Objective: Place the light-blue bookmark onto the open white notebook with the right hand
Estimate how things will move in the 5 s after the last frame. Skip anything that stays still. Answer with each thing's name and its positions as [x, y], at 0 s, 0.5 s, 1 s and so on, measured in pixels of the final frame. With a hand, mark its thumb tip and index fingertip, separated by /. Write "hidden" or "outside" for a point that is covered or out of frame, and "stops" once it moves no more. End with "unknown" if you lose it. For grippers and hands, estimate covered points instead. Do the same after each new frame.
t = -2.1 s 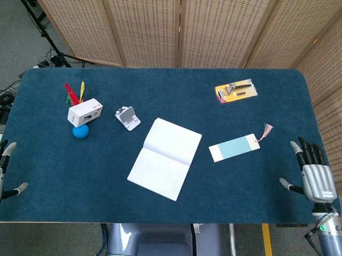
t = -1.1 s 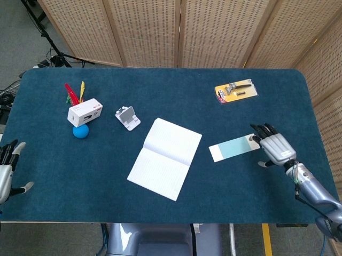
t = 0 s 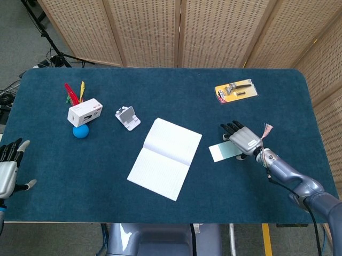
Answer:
light-blue bookmark with pink tassel: [235, 147] [235, 147] [235, 147] [234, 148] [231, 151] [217, 154] [197, 159] [177, 165] [166, 164] [160, 165] [159, 159]
left robot hand: [36, 181]/[29, 141] [35, 181]/[29, 141] [35, 181]/[28, 141] [35, 181]/[28, 142] [35, 181]/[28, 141] [31, 181]/[23, 141] [26, 183]/[16, 142] [23, 182]/[11, 141] stops
right robot hand: [237, 157]/[224, 139] [236, 158]/[222, 139] [234, 159]/[221, 140] [233, 160]/[221, 141] [228, 161]/[218, 143] [213, 165]/[205, 145] [191, 170]/[187, 149] [170, 174]/[168, 153] [158, 173]/[158, 152] [150, 173]/[151, 149] [146, 167]/[145, 134]

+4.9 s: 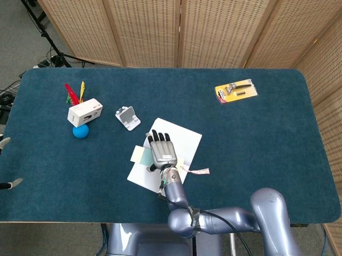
light-blue bookmark with pink tassel: [159, 159] [159, 159] [159, 159] [159, 159] [159, 160] [161, 161] [164, 164] stops
left robot hand: [22, 179]/[10, 138] [23, 180]/[12, 139] [25, 180]/[14, 139] stops
right robot hand: [147, 169]/[147, 134] [151, 171]/[142, 145] [165, 180]/[146, 164] [173, 183]/[153, 168] [176, 185]/[155, 170] [178, 189]/[159, 172] [179, 193]/[162, 175] [180, 194]/[165, 174] [180, 195]/[164, 173] [178, 193]/[161, 172] [176, 178]/[158, 157]

